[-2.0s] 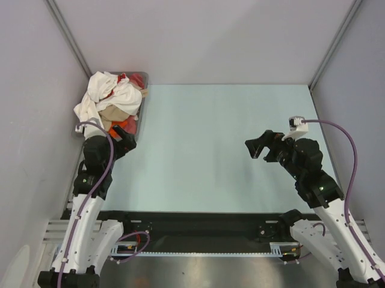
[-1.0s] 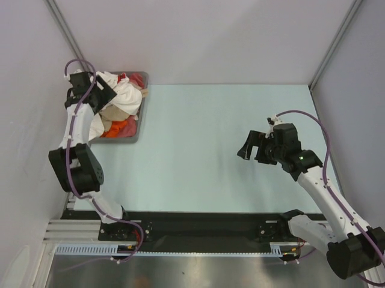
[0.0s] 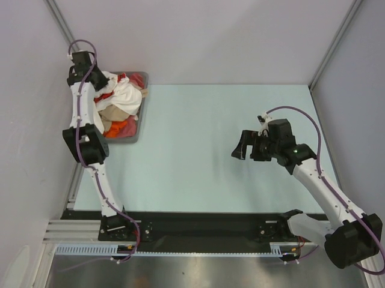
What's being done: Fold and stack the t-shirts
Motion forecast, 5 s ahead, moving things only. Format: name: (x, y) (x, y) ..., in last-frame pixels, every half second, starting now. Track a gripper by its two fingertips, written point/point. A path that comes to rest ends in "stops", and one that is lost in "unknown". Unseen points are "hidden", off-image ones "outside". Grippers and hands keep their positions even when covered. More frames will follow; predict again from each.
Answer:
white t-shirt with red print: (109, 99) (121, 78) (200, 153) (202, 154) (202, 154) (202, 154) (200, 153) (203, 155) (203, 155) (203, 149) (210, 129)
robot's left gripper: (107, 84)/(107, 84) (149, 37)/(149, 37) (186, 120)/(204, 120) (153, 134)/(172, 131) (160, 118)/(176, 113) (166, 121)/(166, 121) (156, 115)/(156, 115) (155, 134)/(155, 134) (154, 131)/(154, 131) (145, 107)/(145, 107) (87, 81)/(87, 81)
robot's right gripper: (232, 154)/(250, 155) (245, 135)/(265, 138) (269, 136)/(290, 143) (248, 160)/(267, 168) (243, 158)/(262, 166) (244, 158)/(263, 166) (261, 140)/(276, 151) (260, 134)/(273, 143) (264, 139)/(264, 139) (275, 107)/(275, 107) (332, 104)/(332, 104)

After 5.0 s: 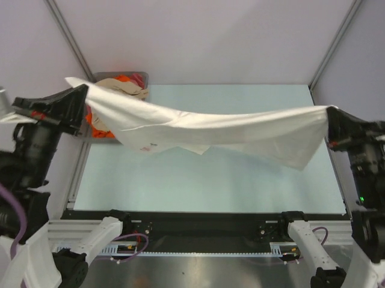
white t-shirt with red print: (211, 128) (203, 148) (212, 151) (217, 153) (217, 157) stops
robot's left gripper: (87, 81)/(87, 81) (72, 45)/(72, 45) (165, 38)/(165, 38) (163, 89)/(179, 85) (156, 129)/(175, 130) (161, 206)/(177, 208) (162, 234)/(176, 236) (169, 232)/(180, 234) (182, 226)/(182, 226) (181, 226)/(181, 226) (179, 221)/(179, 221)
robot's right gripper: (332, 104)/(332, 104) (354, 93)/(354, 93) (300, 88)/(300, 88) (274, 108)/(292, 117) (280, 139)/(298, 151) (274, 158)/(291, 172) (275, 160)/(291, 175) (279, 164)/(294, 179) (288, 169)/(299, 186) (281, 184)/(287, 196) (283, 186)/(283, 186)

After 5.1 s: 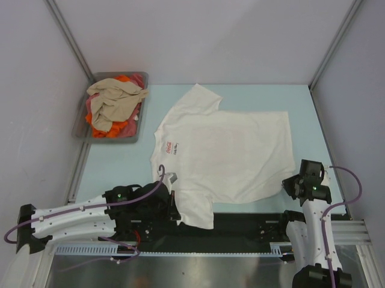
white t-shirt with red print: (218, 156) (220, 154) (220, 149) (220, 140) (220, 139) (220, 139) (220, 139) (220, 139) (220, 139) (221, 128) (221, 135)
robot's left gripper: (180, 217)/(180, 217) (176, 194)/(176, 194) (169, 160)/(169, 160) (169, 135)/(169, 135) (169, 124)/(169, 124) (159, 117)/(170, 115) (148, 160)/(165, 154) (151, 169)/(164, 162) (154, 168)/(163, 163) (159, 123)/(159, 123) (151, 164)/(153, 163)
robot's right gripper: (284, 185)/(284, 185) (282, 188)/(282, 188) (283, 177)/(283, 177) (287, 157)/(287, 157) (284, 153)/(284, 153) (287, 133)/(296, 147) (284, 168)/(293, 183) (284, 166)/(291, 178) (287, 168)/(288, 170) (294, 140)/(294, 140) (289, 175)/(289, 175)

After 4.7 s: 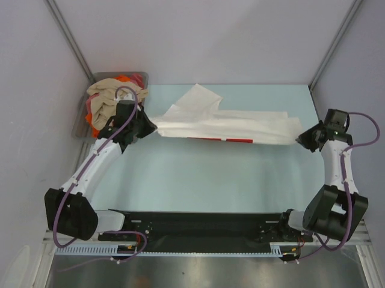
white t-shirt with red print: (221, 121) (221, 144) (221, 149) stops
robot's left gripper: (155, 127)/(155, 127) (148, 173)/(152, 171) (140, 168)/(154, 160) (152, 112)/(170, 105) (172, 79)/(186, 74) (179, 99)/(189, 93) (187, 99)/(194, 92) (193, 100)/(193, 100) (189, 98)/(189, 98) (186, 96)/(186, 96) (189, 97)/(189, 97)
robot's right gripper: (298, 141)/(298, 141) (291, 178)/(291, 178) (290, 172)/(299, 190) (295, 146)/(305, 164) (280, 143)/(291, 159) (269, 140)/(281, 155) (267, 140)/(279, 154) (268, 140)/(280, 154) (273, 130)/(285, 144) (287, 110)/(298, 123) (287, 120)/(296, 127)

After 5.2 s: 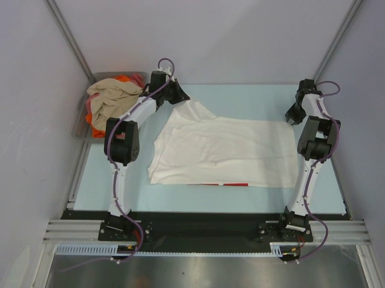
white t-shirt with red print: (223, 151) (223, 151) (223, 153) (225, 160) (225, 161) (225, 161) (225, 161) (226, 161) (228, 151) (227, 136) (227, 136)
robot's left gripper: (190, 98)/(190, 98) (190, 99)/(190, 99) (181, 111)/(181, 111) (177, 135)/(177, 135) (172, 155)/(175, 154) (155, 168)/(164, 165) (154, 181)/(170, 173) (162, 177)/(166, 174) (171, 140)/(171, 140) (179, 103)/(188, 93) (157, 99)/(170, 89)
robot's right gripper: (289, 121)/(293, 125) (290, 124)/(290, 124) (292, 133)/(292, 133) (298, 146)/(298, 146) (296, 148)/(305, 156) (244, 132)/(258, 138) (231, 144)/(247, 148) (242, 149)/(258, 155) (252, 147)/(268, 154) (246, 162)/(261, 169) (241, 183)/(255, 189)

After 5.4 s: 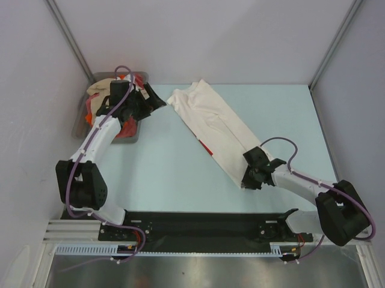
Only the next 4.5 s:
white t-shirt with red print: (226, 136) (208, 140) (206, 143) (206, 143) (206, 143) (206, 143) (206, 143) (206, 143) (206, 139) (204, 128)
robot's left gripper: (150, 113)/(165, 104) (142, 131)/(159, 124) (148, 163)/(164, 156) (165, 188)/(179, 184) (176, 198)/(188, 194) (182, 199)/(191, 196) (189, 200)/(198, 198) (195, 201)/(196, 201) (194, 198)/(194, 198) (191, 160)/(191, 160)
robot's right gripper: (243, 186)/(244, 186) (205, 194)/(205, 194) (193, 193)/(214, 193) (232, 194)/(248, 199) (236, 196)/(245, 200) (240, 197)/(240, 197) (240, 197)/(240, 197) (240, 197)/(240, 197) (244, 194)/(244, 194) (239, 156)/(239, 156)

